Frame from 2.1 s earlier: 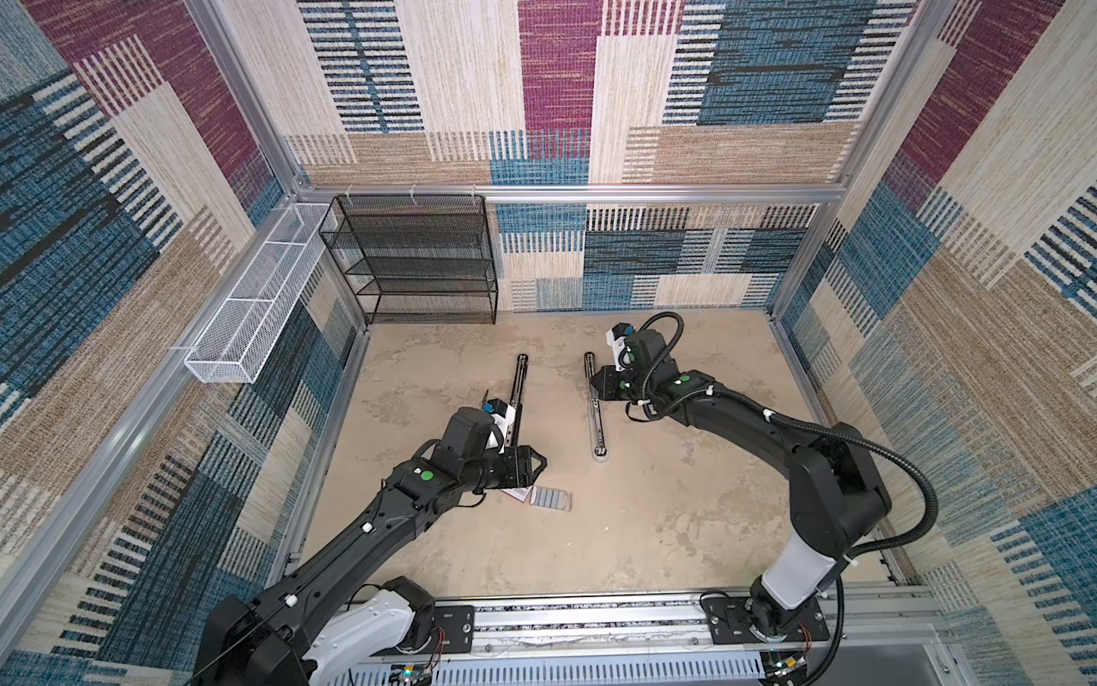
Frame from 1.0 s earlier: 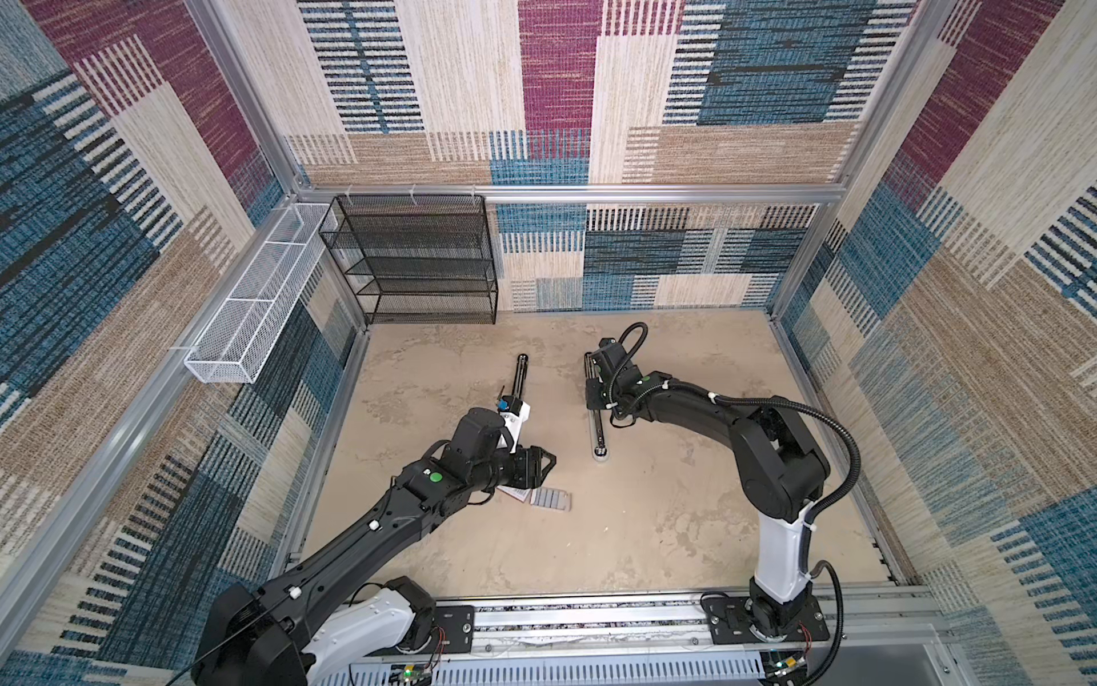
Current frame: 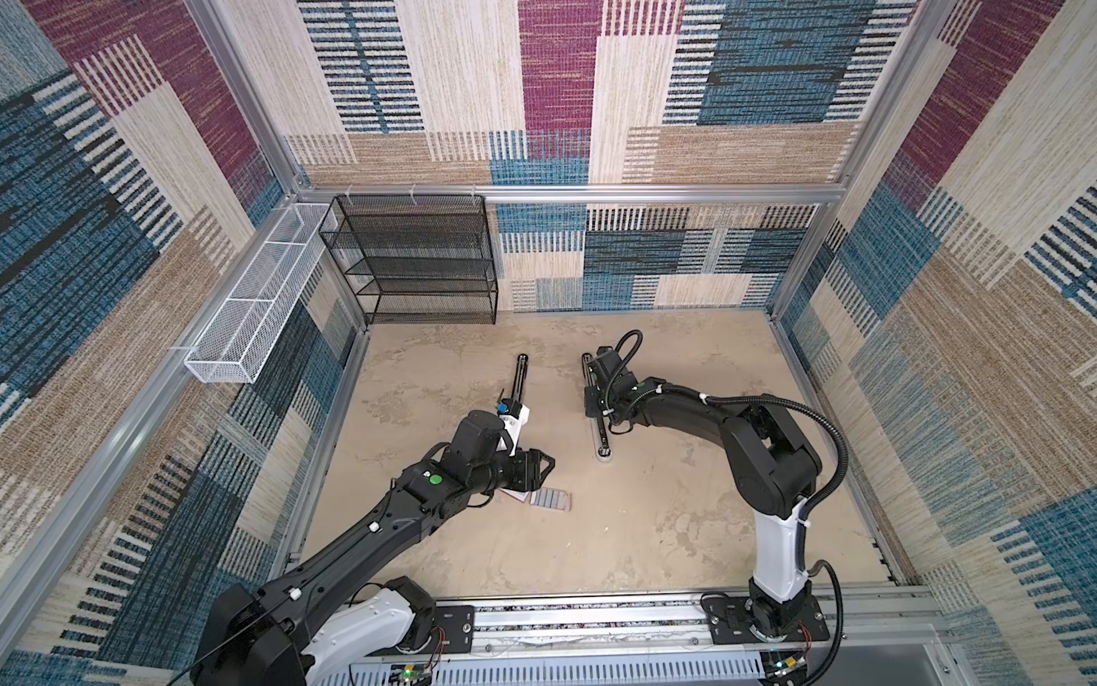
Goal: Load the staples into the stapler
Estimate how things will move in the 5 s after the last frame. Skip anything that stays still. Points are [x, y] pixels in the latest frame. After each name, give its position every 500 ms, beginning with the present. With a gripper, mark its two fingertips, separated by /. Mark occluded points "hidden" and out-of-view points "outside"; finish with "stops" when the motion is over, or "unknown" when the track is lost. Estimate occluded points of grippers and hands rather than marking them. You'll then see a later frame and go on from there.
robot's left gripper: [530, 460]/[554, 463] [530, 460]/[554, 463] [529, 459]/[553, 462] [528, 461]/[552, 464] [528, 463]/[551, 466] [529, 463]/[552, 466] [528, 463]/[552, 466] [514, 454]/[541, 456] [526, 423]/[561, 426] [568, 386]/[597, 394] [583, 383]/[603, 391]
robot's right gripper: [595, 400]/[599, 399] [590, 398]/[603, 397] [581, 395]/[594, 394] [584, 406]/[596, 405] [587, 422]/[599, 421] [595, 440]/[611, 439] [592, 443]/[608, 441] [545, 445]/[560, 442] [601, 425]/[623, 424] [640, 437]/[665, 441] [646, 442]/[671, 448]

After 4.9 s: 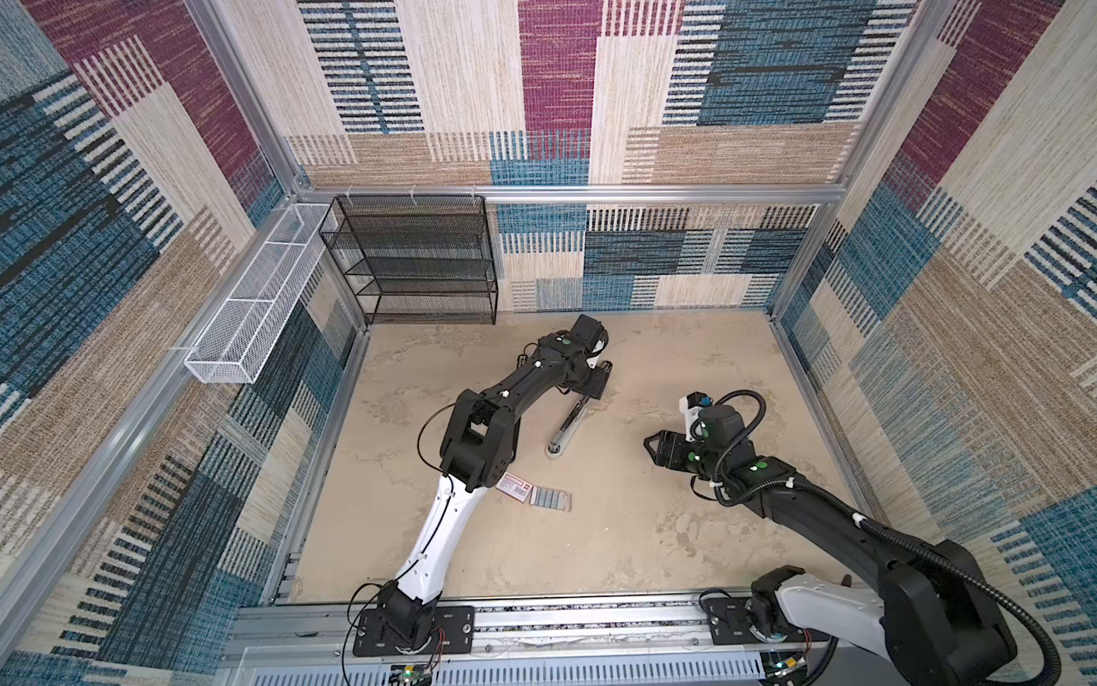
grey stapler: [581, 406] [589, 414] [609, 432] [612, 439] stops
robot's left gripper: [579, 383]/[603, 391] [601, 397]/[608, 400] [621, 412]/[629, 417] [625, 421]/[633, 426] [631, 424]/[638, 430] [627, 422]/[639, 431] [571, 447]/[590, 459] [561, 466]/[578, 480] [568, 472]/[583, 487] [575, 474]/[585, 484] [578, 474]/[583, 479]
robot's right gripper: [645, 442]/[670, 447] [653, 431]/[678, 440] [658, 415]/[672, 430] [654, 404]/[658, 418] [649, 397]/[650, 406] stops

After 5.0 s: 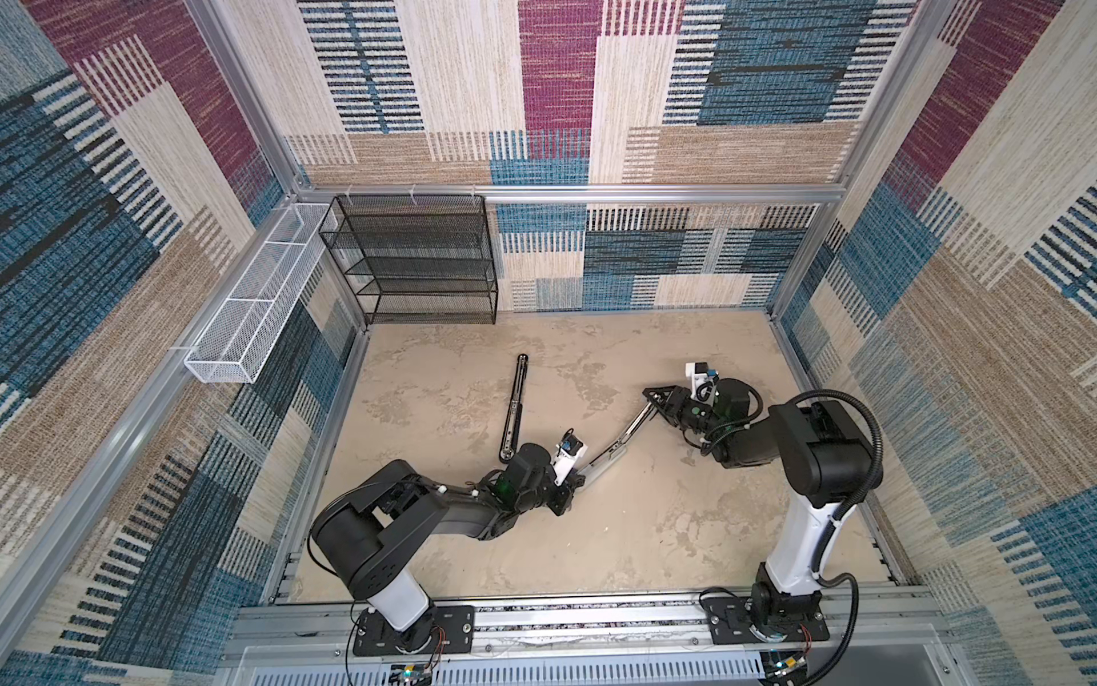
grey stapler: [614, 446] [610, 444] [605, 446] [602, 446] [597, 450] [594, 453] [591, 458] [590, 458] [590, 455] [590, 448] [589, 443]
robot's left gripper: [578, 474]/[583, 479] [579, 473]/[584, 478] [580, 472]/[585, 477] [580, 469]/[585, 474] [580, 468]/[586, 473] [579, 466]/[585, 470] [579, 463]/[584, 467] [579, 462]/[584, 466] [580, 457]/[586, 462] [585, 452]/[590, 456] [586, 446]/[591, 451]
robot's right gripper: [644, 391]/[648, 398] [632, 386]/[640, 390] [621, 393]/[632, 395] [607, 396]/[620, 396] [597, 403]/[612, 401] [585, 412]/[601, 407] [575, 422]/[593, 414] stops

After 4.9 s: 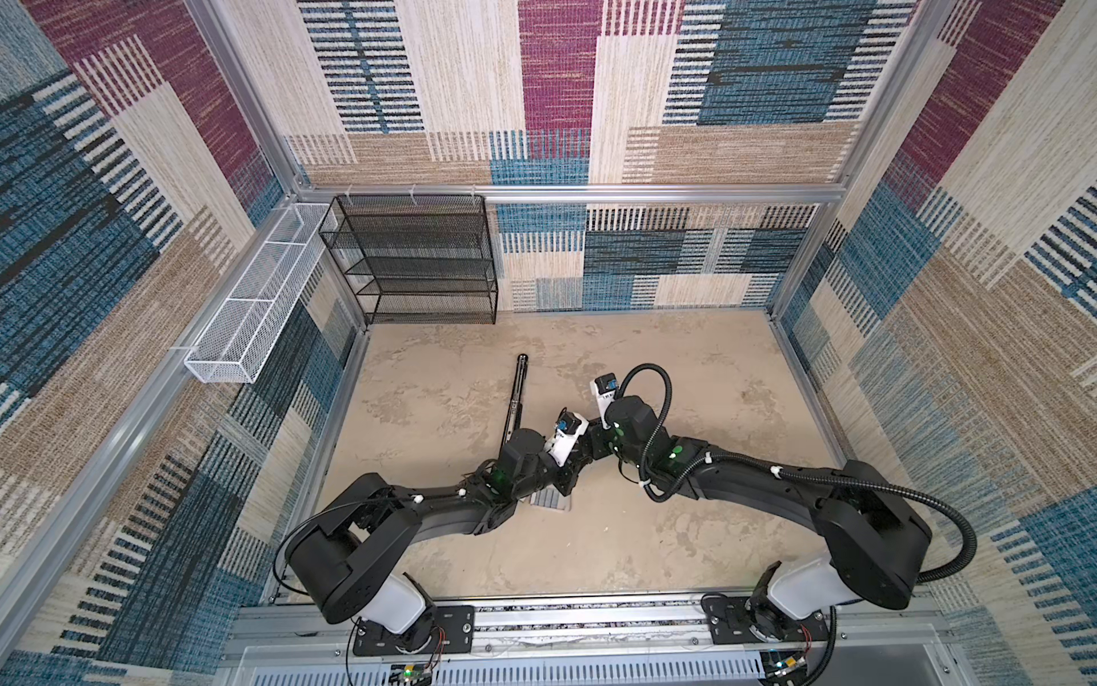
grey stapler: [590, 444] [587, 438] [587, 431] [589, 429] [590, 429] [592, 428] [593, 426] [592, 414] [597, 398] stops
robot's left gripper: [586, 447]/[591, 452] [571, 447]/[576, 451] [570, 442]/[581, 449] [562, 430]/[580, 441] [569, 424]/[588, 436] [573, 439]/[580, 443] [573, 442]/[583, 448] [573, 429]/[584, 434] [585, 406]/[596, 410] [572, 401]/[592, 407] [536, 431]/[555, 436]
robot's right gripper: [572, 425]/[599, 416] [571, 424]/[596, 414] [602, 427]/[628, 421] [614, 423]/[639, 418] [617, 444]/[641, 438] [618, 447]/[642, 441] [619, 446]/[643, 441] [622, 446]/[647, 441] [627, 449]/[652, 445] [627, 450]/[652, 447] [615, 448]/[632, 443]

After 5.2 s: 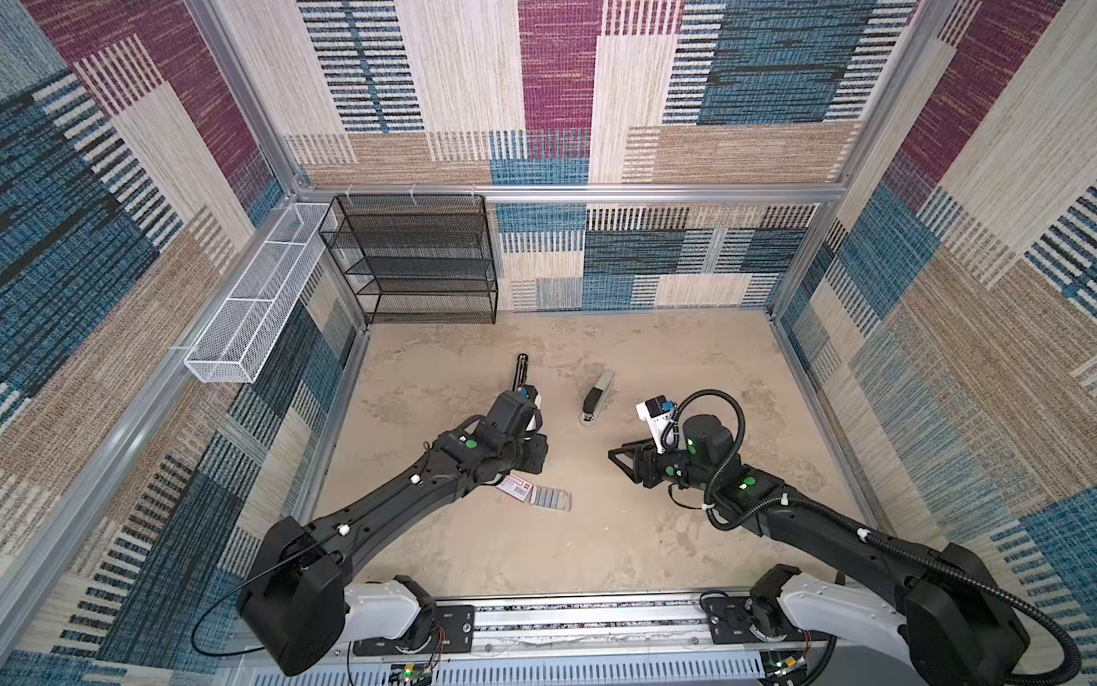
silver staple strip: [560, 501] [560, 501] hidden hidden hidden hidden hidden hidden [583, 438] [598, 435] [603, 436]
robot's left gripper: [528, 446]/[547, 450] [540, 492]/[552, 492] [554, 499]/[565, 499] [555, 500]/[565, 501] [555, 504]/[563, 504] [558, 505]/[560, 505] [560, 498]/[561, 498] [565, 464]/[566, 465] [586, 444]/[587, 444] [598, 442]/[599, 442] [604, 444]/[604, 444]
robot's right gripper: [609, 455]/[621, 450] [596, 477]/[606, 470] [600, 482]/[610, 475] [603, 483]/[614, 476] [604, 483]/[615, 477] [606, 483]/[617, 477] [607, 479]/[618, 473] [615, 441]/[623, 438] [610, 426]/[610, 423] [610, 428]/[605, 423] [603, 434]/[598, 429]

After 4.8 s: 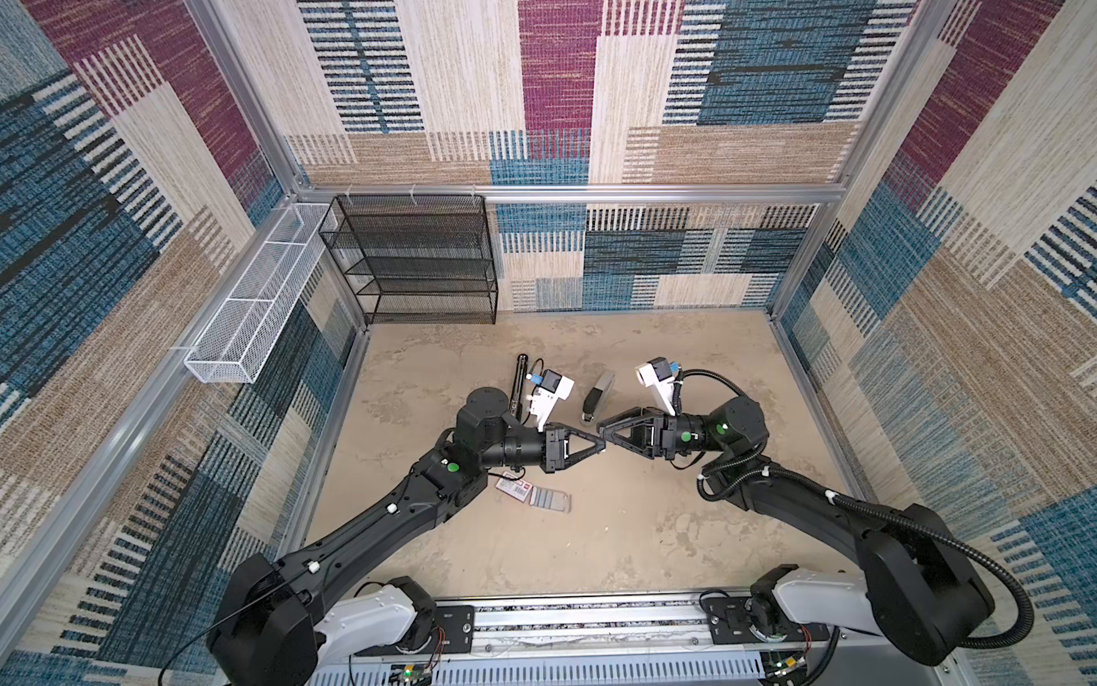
robot's left gripper: [604, 444]/[604, 444] [603, 444]/[603, 445] [604, 442]/[604, 442] [604, 442]/[604, 442] [604, 442]/[604, 443] [603, 443]/[604, 443] [601, 443]/[605, 445] [564, 434]/[579, 438] [480, 442]/[518, 436] [497, 436]/[529, 432] [537, 447]/[564, 443]

